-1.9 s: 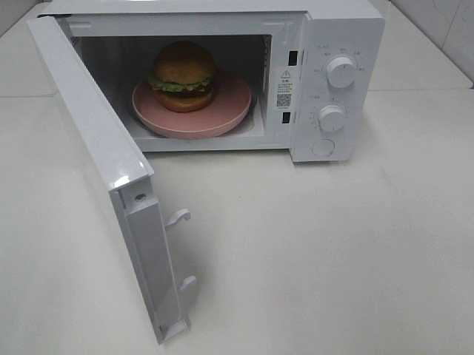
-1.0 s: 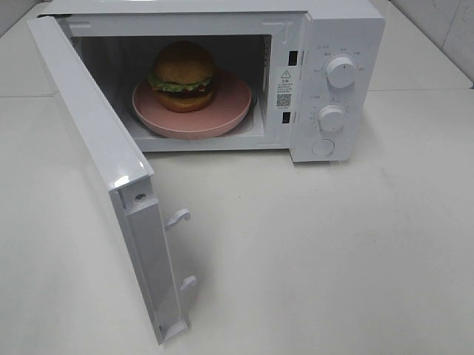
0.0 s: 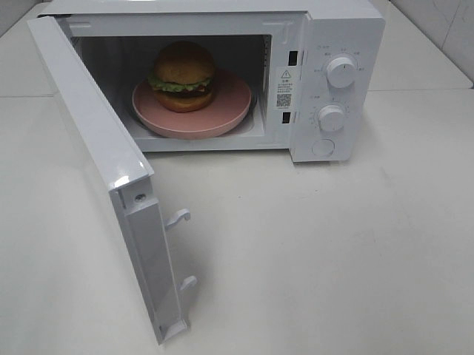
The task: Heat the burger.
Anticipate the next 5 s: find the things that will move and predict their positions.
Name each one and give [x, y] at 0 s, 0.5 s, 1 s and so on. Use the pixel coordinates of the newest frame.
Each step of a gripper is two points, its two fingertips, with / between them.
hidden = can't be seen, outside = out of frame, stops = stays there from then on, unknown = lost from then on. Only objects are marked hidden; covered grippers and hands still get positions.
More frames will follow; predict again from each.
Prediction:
white microwave door: [100, 166] [100, 166] [100, 166] [100, 166] [100, 166] [100, 166] [100, 166] [107, 164] [132, 150] [160, 130] [169, 114]
left gripper: outside outside outside outside outside outside [44, 109]/[47, 116] [58, 110]/[61, 117] [88, 108]/[91, 115] [132, 104]/[135, 111] [172, 94]/[175, 100]

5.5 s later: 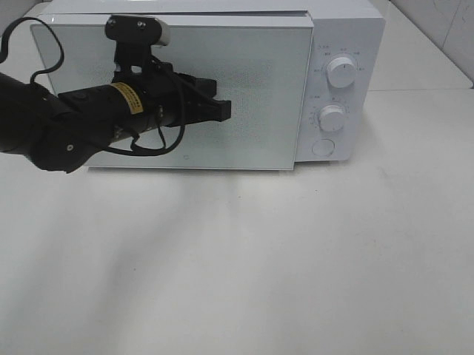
left gripper: [212, 84]/[215, 89] [253, 86]/[256, 91] [261, 81]/[265, 86] [258, 106]/[263, 112] [225, 141]/[231, 146] [160, 148]/[167, 152] [108, 140]/[116, 143] outside outside outside outside

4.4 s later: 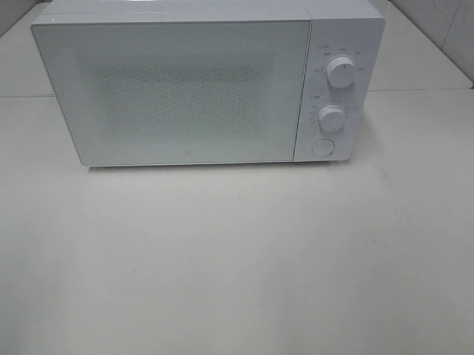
right gripper: outside outside outside outside outside outside outside [444, 65]/[473, 61] [429, 79]/[466, 75] [400, 99]/[447, 97] [368, 114]/[417, 116]

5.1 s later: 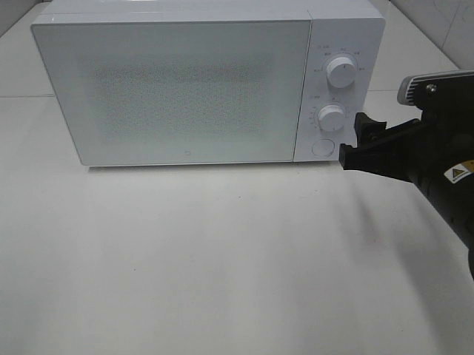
right gripper: [359, 118]/[409, 121] [345, 127]/[392, 130] [320, 127]/[366, 129] [308, 122]/[356, 123] [301, 119]/[350, 119] [302, 118]/[350, 118] [307, 119]/[348, 118] [312, 119]/[347, 118] [316, 119]/[345, 119] [320, 113]/[338, 124] [323, 108]/[331, 129]

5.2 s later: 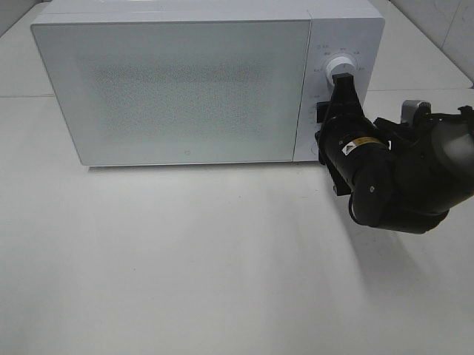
right gripper: [324, 106]/[329, 131] [324, 106]/[329, 131] [323, 99]/[326, 137] [323, 86]/[326, 124] [323, 71]/[326, 105] [321, 139]/[348, 120] [348, 200]/[379, 166] [415, 212]/[473, 181] outside outside outside

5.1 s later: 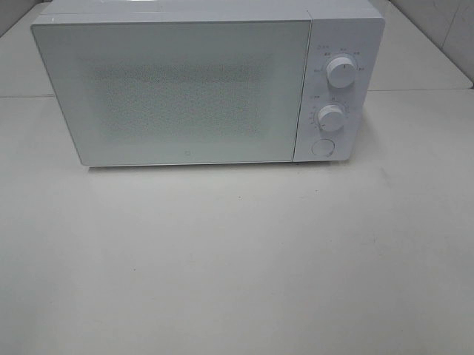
right gripper: outside outside outside outside outside [455, 149]/[465, 115] [421, 168]/[425, 157] [397, 179]/[398, 173] [377, 183]/[378, 177] [360, 172]/[361, 166] [350, 165]/[351, 159]

